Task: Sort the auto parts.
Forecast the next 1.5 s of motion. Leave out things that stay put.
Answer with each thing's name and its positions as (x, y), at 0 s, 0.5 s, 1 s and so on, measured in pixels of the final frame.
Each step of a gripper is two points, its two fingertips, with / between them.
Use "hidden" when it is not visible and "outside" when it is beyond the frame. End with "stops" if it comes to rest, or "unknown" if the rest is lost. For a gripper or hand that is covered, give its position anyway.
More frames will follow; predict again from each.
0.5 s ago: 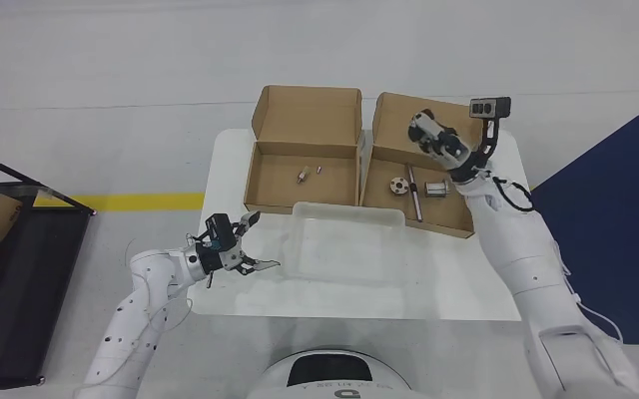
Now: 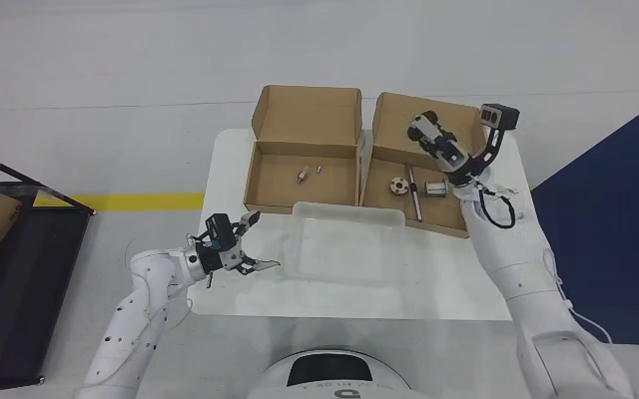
right gripper: (413, 122)/(410, 125) (324, 147)/(323, 151) (320, 162)/(319, 166) (324, 167)/(323, 177)

